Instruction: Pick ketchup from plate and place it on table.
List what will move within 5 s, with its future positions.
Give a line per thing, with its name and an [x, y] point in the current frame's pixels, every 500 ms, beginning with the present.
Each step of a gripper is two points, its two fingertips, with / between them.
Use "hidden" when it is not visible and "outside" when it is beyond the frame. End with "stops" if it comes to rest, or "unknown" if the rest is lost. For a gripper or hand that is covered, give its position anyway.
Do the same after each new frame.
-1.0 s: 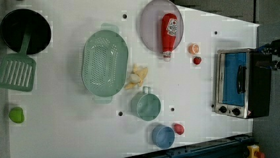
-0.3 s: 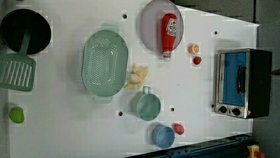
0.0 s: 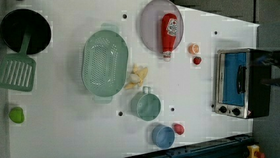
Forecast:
red ketchup bottle: [169, 35] [169, 35] [169, 35] [166, 34] [164, 32] [166, 30] [169, 27] [191, 38] [215, 49] [236, 61] [214, 74]
black robot gripper: [257, 62]/[262, 82] [198, 60]/[214, 70] [179, 53]/[194, 58] [169, 47]/[183, 51] [159, 42]/[172, 43] [158, 38]/[172, 39] [162, 35]/[176, 36] [183, 44]/[198, 45] [207, 55]/[221, 55] [228, 66]/[243, 65] [206, 77]/[220, 77]

